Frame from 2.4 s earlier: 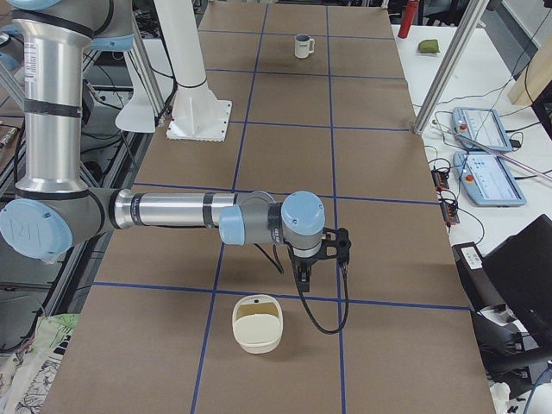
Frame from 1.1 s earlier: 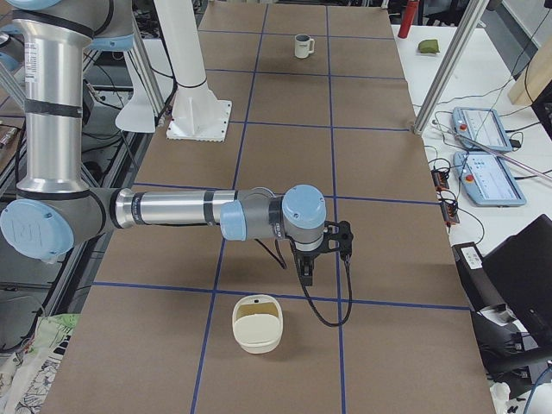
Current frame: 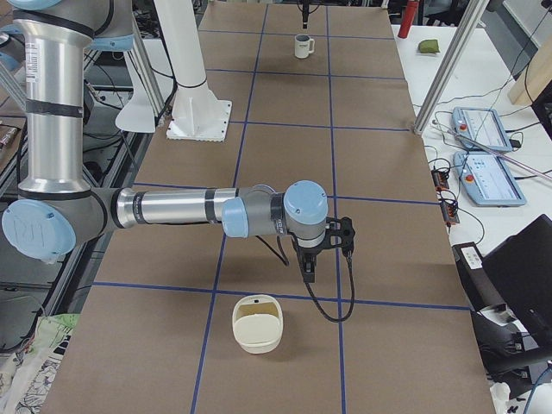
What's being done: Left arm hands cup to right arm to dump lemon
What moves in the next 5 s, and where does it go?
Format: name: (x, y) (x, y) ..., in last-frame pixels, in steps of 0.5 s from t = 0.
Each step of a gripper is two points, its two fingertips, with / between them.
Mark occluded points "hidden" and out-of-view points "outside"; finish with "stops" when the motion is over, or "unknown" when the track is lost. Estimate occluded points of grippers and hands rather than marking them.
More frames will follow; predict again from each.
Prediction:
white mug: (303, 47) (303, 47) (303, 48) (308, 45) (318, 38) (329, 35) (335, 52) (341, 68) (344, 79) (339, 90) (330, 98)
robot's left gripper: (304, 27)/(303, 34) (302, 35)/(301, 42) (303, 42)/(303, 46) (303, 49)/(303, 50) (314, 39)/(314, 39) (326, 34)/(326, 34) (330, 52)/(330, 52) (340, 65)/(340, 65) (343, 77)/(343, 77) (338, 86)/(338, 86) (328, 95)/(328, 95)
robot's right gripper: (309, 244)/(310, 275) (310, 243)/(311, 274) (312, 235)/(314, 265) (312, 233)/(314, 263) (319, 219)/(322, 249) (326, 187)/(335, 212) (338, 146)/(351, 167) (340, 123)/(355, 138) (327, 110)/(342, 123) (314, 106)/(328, 118) (310, 102)/(324, 114)

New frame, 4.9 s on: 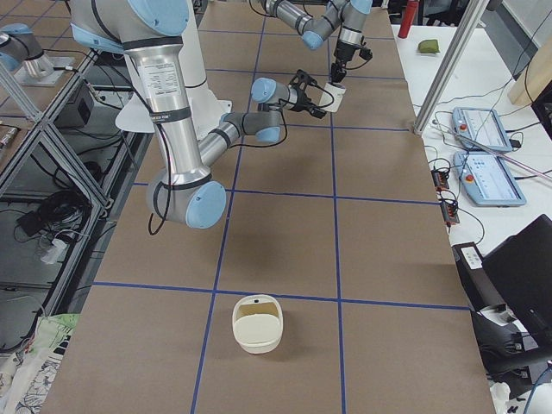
white mug: (331, 97) (327, 101) (322, 104) (319, 106) (319, 106) (318, 106) (318, 108) (318, 110) (324, 115) (330, 131) (321, 161)
robot's left gripper: (330, 93)/(330, 94) (325, 96)/(325, 97) (320, 100)/(320, 100) (317, 102)/(317, 102) (317, 101)/(317, 101) (316, 101)/(316, 101) (315, 102)/(316, 102) (317, 97)/(320, 101) (330, 86)/(335, 90) (338, 80)/(344, 84) (339, 78)/(346, 82)
robot's right gripper: (311, 102)/(325, 114) (309, 102)/(323, 113) (311, 102)/(325, 113) (311, 103)/(325, 114) (311, 105)/(325, 116) (311, 104)/(325, 115) (312, 104)/(325, 115) (313, 106)/(325, 116) (317, 107)/(328, 118) (334, 124)/(345, 136) (329, 152)/(336, 171)

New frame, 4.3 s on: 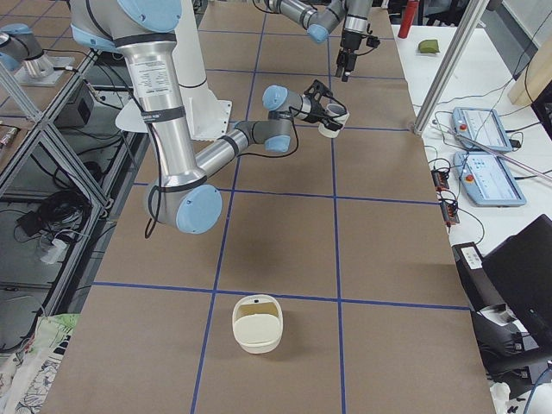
white mug: (333, 121) (324, 151) (314, 181) (302, 212) (274, 244) (256, 263) (253, 267) (255, 267) (257, 267) stops
lemon: hidden hidden hidden (295, 216) (268, 245) (250, 263) (246, 267) hidden hidden hidden hidden
robot's left gripper: (337, 81)/(343, 84) (339, 79)/(345, 83) (339, 79)/(346, 83) (340, 79)/(346, 83) (340, 79)/(346, 83) (340, 79)/(346, 83) (343, 79)/(349, 83) (356, 72)/(358, 77) (365, 64)/(363, 70) stops
robot's right gripper: (330, 116)/(341, 128) (332, 142)/(340, 159) (318, 172)/(325, 194) (298, 203)/(303, 230) (269, 233)/(272, 261) (255, 248)/(255, 275) (254, 252)/(250, 277) (260, 255)/(253, 277) (265, 257)/(256, 276) (266, 266)/(256, 281) (268, 273)/(258, 282)

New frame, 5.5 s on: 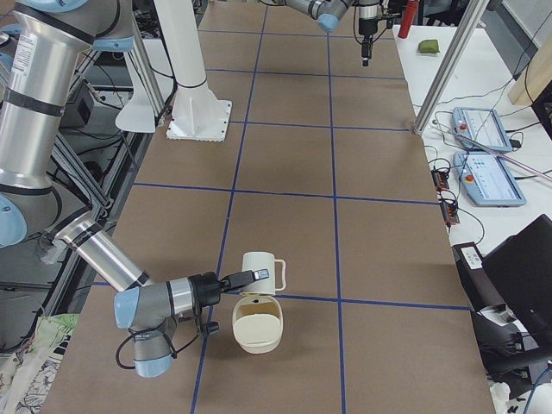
white mug: (260, 273) (261, 272) (260, 271) (258, 271) (257, 271) (256, 268) (256, 265) (257, 263) (263, 264) (279, 254) (320, 222)
robot's right gripper: (269, 273)/(260, 278) (271, 273)/(261, 273) (277, 272)/(266, 267) (267, 274)/(256, 267) (266, 275)/(256, 266) (268, 270)/(258, 266) (267, 260)/(260, 269) (258, 252)/(258, 274) (253, 256)/(256, 283) (287, 235)/(291, 264) (339, 199)/(344, 228)

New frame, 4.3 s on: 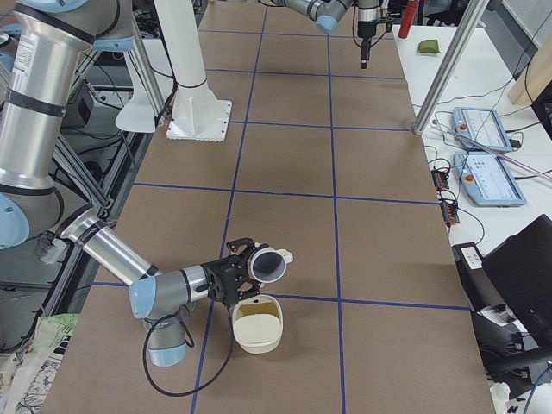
white mug: (267, 264) (307, 232) (347, 201) (367, 172) (364, 147) (354, 127) (347, 118) (340, 109) stops
robot's left gripper: (365, 65)/(362, 72) (364, 66)/(361, 73) (362, 68)/(359, 75) (360, 70)/(357, 77) (354, 73)/(353, 78) (346, 79)/(345, 83) (346, 79)/(345, 82) (347, 80)/(346, 82) (346, 83)/(345, 85) (342, 87)/(342, 90) (339, 91)/(338, 93)
robot's right gripper: (271, 245)/(275, 274) (325, 207)/(329, 237) (358, 188)/(366, 214) (363, 170)/(375, 188) (361, 142)/(372, 152) (351, 122)/(359, 128) (344, 113)/(352, 117) (339, 107)/(346, 111) stops

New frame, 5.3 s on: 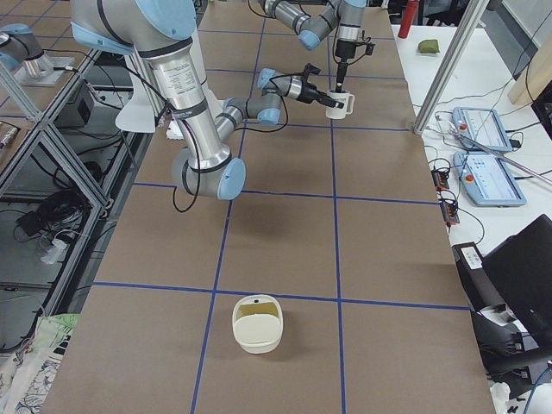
white mug: (337, 104) (337, 105) (337, 105) (337, 105) (338, 105) (339, 104) (355, 89) (373, 72) (390, 56) (375, 47) (356, 39)
robot's left gripper: (338, 93)/(337, 95) (338, 95)/(338, 97) (339, 96)/(338, 97) (339, 97)/(338, 98) (338, 97)/(338, 98) (339, 97)/(339, 97) (349, 89)/(349, 89) (372, 70)/(372, 70) (386, 50)/(386, 51) (383, 33)/(383, 34) (364, 28)/(364, 28)
robot's right gripper: (337, 102)/(343, 107) (336, 102)/(343, 107) (336, 102)/(343, 107) (336, 103)/(343, 107) (335, 102)/(342, 107) (335, 101)/(342, 107) (335, 102)/(342, 108) (335, 101)/(343, 106) (353, 99)/(363, 108) (370, 109)/(382, 124) (373, 125)/(382, 147)

